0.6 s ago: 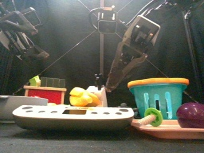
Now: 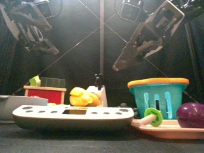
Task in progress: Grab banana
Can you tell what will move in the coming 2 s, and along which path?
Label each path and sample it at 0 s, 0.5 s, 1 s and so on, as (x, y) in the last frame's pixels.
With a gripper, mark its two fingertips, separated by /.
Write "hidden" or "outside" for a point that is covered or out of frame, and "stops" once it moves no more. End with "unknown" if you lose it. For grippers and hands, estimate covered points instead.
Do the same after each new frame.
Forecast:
left gripper: (51, 28)/(58, 52) (66, 49)/(62, 63) (80, 67)/(67, 74) (89, 80)/(71, 83) (90, 95)/(69, 94)
right gripper: (117, 71)/(114, 68) (131, 67)/(128, 64) (142, 64)/(139, 61) (144, 66)/(141, 63) (146, 68)/(142, 65)

